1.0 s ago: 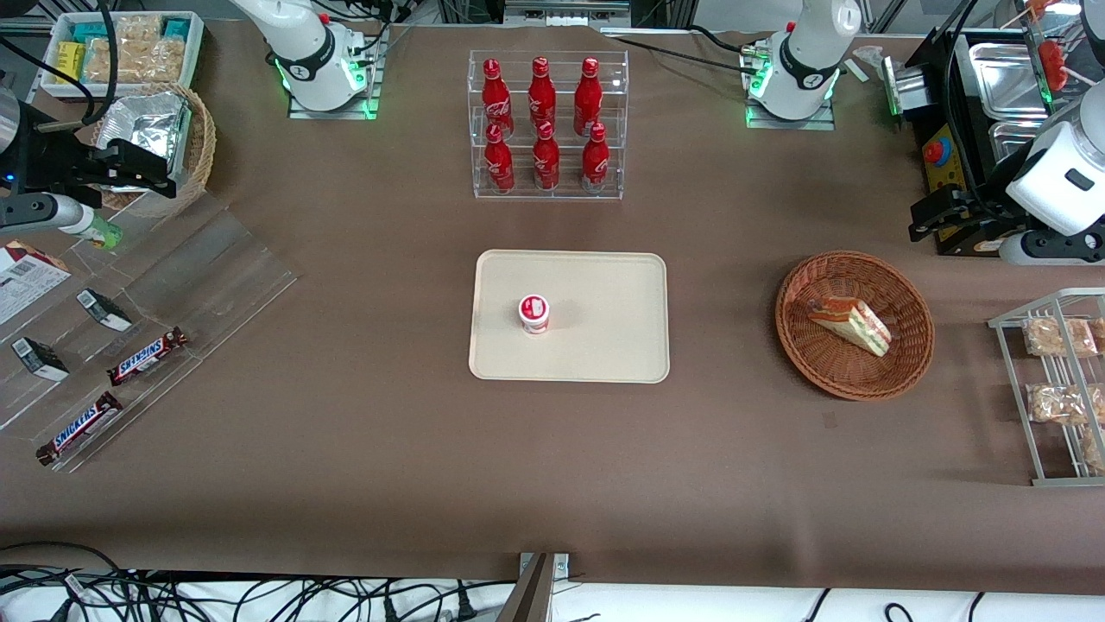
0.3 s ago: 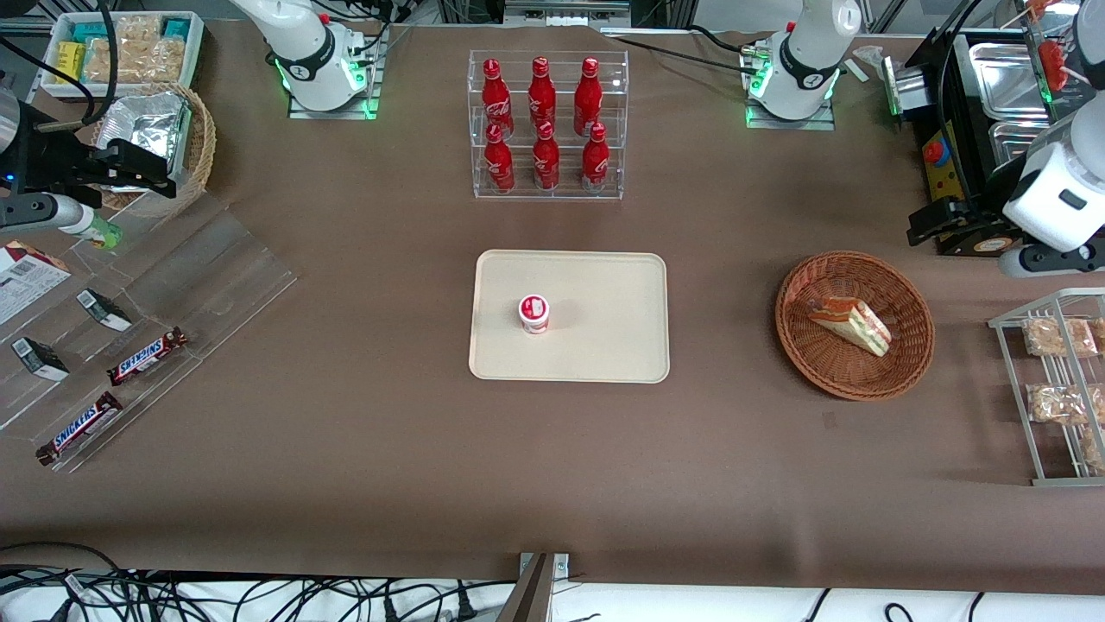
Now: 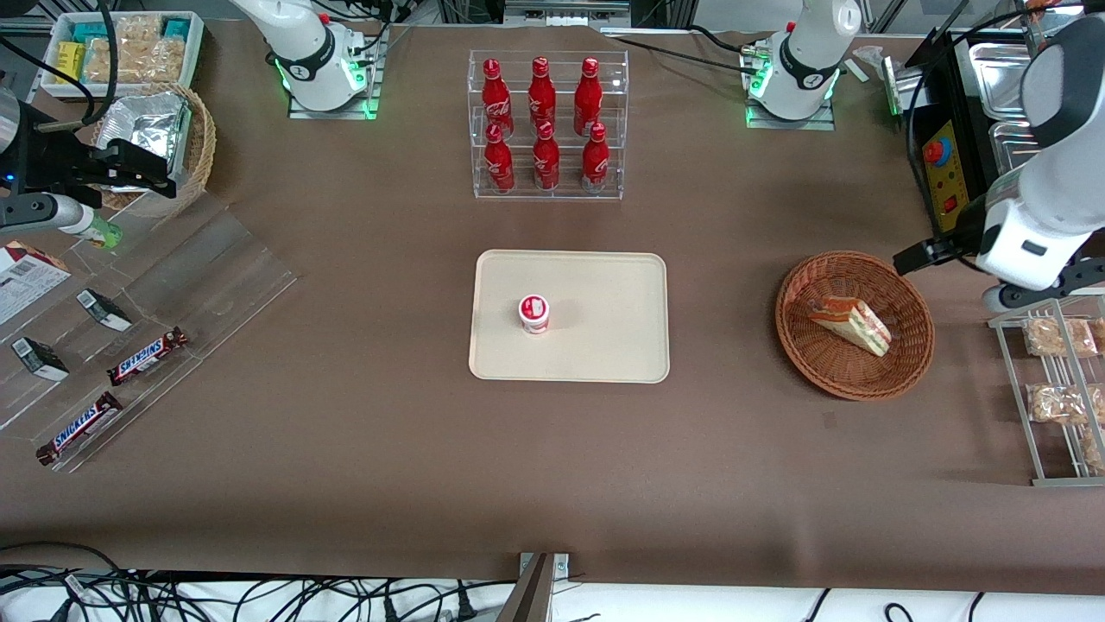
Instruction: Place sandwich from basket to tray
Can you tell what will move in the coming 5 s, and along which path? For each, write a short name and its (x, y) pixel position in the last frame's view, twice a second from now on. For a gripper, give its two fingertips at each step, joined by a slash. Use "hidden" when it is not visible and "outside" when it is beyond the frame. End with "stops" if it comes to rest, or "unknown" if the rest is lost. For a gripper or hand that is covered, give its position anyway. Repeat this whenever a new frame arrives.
wrapped triangular sandwich: (853, 323) (853, 323) (853, 323) (853, 323) (853, 323) (855, 324) (862, 326) (866, 320) (848, 311) (791, 302) (694, 302)
gripper: (900, 268)/(958, 249) (876, 305)/(917, 272) (861, 325)/(892, 289) (850, 338)/(875, 302) (841, 339)/(865, 304) (848, 331)/(861, 314) (859, 326)/(866, 316) (867, 317)/(875, 310) (849, 304)/(858, 298) (781, 293)/(793, 290) (682, 283)/(694, 285)

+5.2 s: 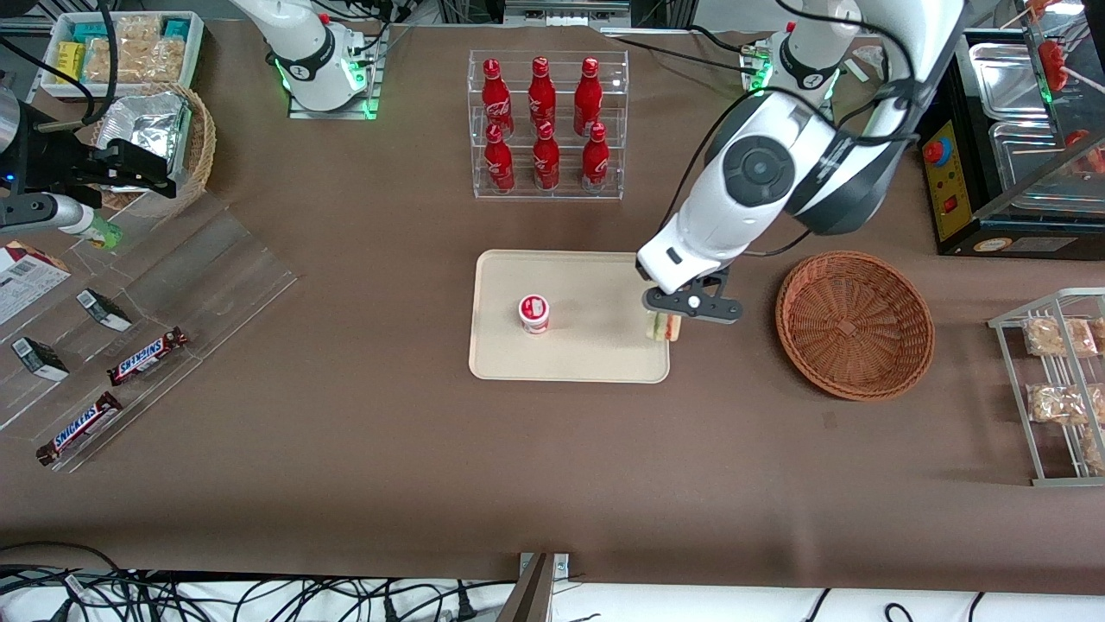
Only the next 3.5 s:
wrapped triangular sandwich: (665, 302) (638, 308) (622, 312) stops
gripper: (660, 285)/(671, 287) (628, 299)/(638, 300) (618, 301)/(625, 302) (605, 300)/(637, 303) (619, 316)/(670, 309) (711, 307)/(768, 284) (780, 312)/(838, 285) (907, 276)/(974, 265)

